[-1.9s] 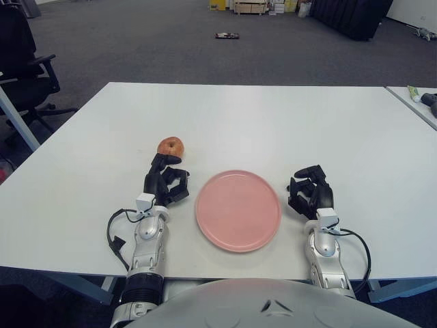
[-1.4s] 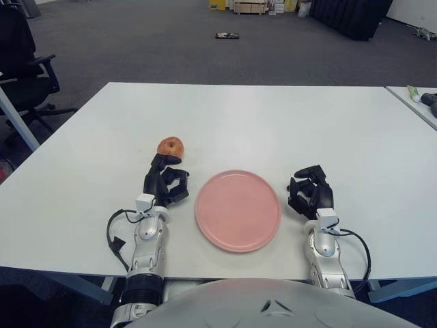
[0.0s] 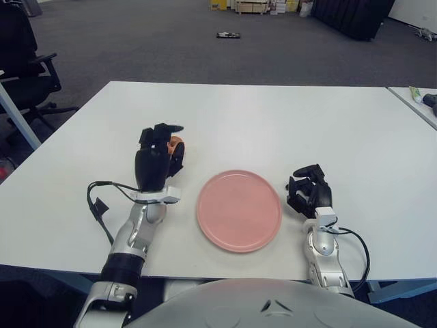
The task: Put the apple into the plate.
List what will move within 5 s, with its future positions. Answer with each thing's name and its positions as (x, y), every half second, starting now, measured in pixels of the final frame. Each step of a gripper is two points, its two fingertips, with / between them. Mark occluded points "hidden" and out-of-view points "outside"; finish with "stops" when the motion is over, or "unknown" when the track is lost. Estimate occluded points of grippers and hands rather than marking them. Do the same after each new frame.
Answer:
left gripper: (181, 143)/(183, 128) (188, 148)/(183, 118) (196, 152)/(182, 109) (198, 156)/(183, 109) (196, 158)/(183, 114) (195, 156)/(181, 116) (193, 152)/(178, 117) (192, 149)/(179, 120) (191, 150)/(185, 127) (190, 151)/(185, 132) (188, 153)/(187, 135)

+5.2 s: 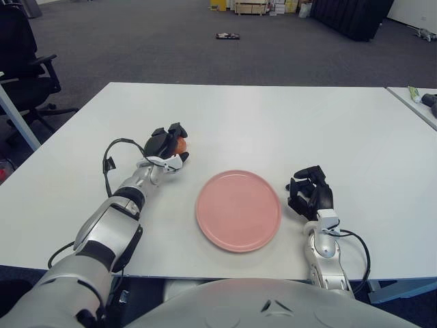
red apple: (173, 146) (173, 146) (173, 146) (174, 147) (176, 149) (178, 143) (186, 138) (206, 152) (233, 179) (244, 210) (248, 208)
left gripper: (188, 153)/(187, 136) (188, 154)/(187, 136) (188, 154)/(187, 136) (189, 154)/(188, 136) (192, 156)/(190, 137) (193, 150)/(190, 129) (202, 147)/(198, 122) (218, 167)/(221, 139) (240, 200)/(251, 171) (247, 233)/(266, 209) (250, 231)/(271, 210)

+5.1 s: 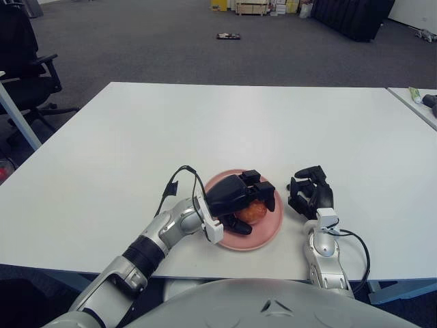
red apple: (249, 208) (249, 209) (250, 211) (252, 217) (252, 217) (255, 217) stops
pink plate: (241, 210) (241, 211) (242, 214) (244, 221) stops
left gripper: (251, 231)/(272, 210) (251, 232)/(272, 212) (253, 235)/(273, 213) (255, 239)/(280, 210) (251, 232)/(281, 202) (244, 218)/(271, 182) (235, 200)/(256, 158) (206, 166)/(224, 132) (196, 157)/(208, 133) (190, 155)/(196, 139) (184, 153)/(184, 146)

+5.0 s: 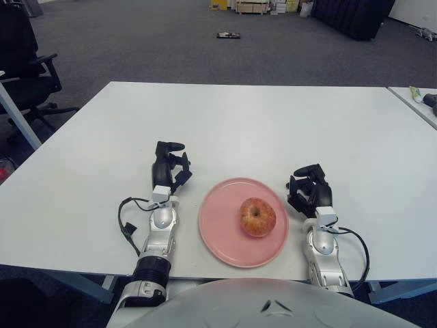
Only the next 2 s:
left gripper: (184, 153)/(184, 146) (189, 154)/(188, 147) (194, 154)/(193, 148) (196, 159)/(195, 153) (197, 163)/(197, 157)

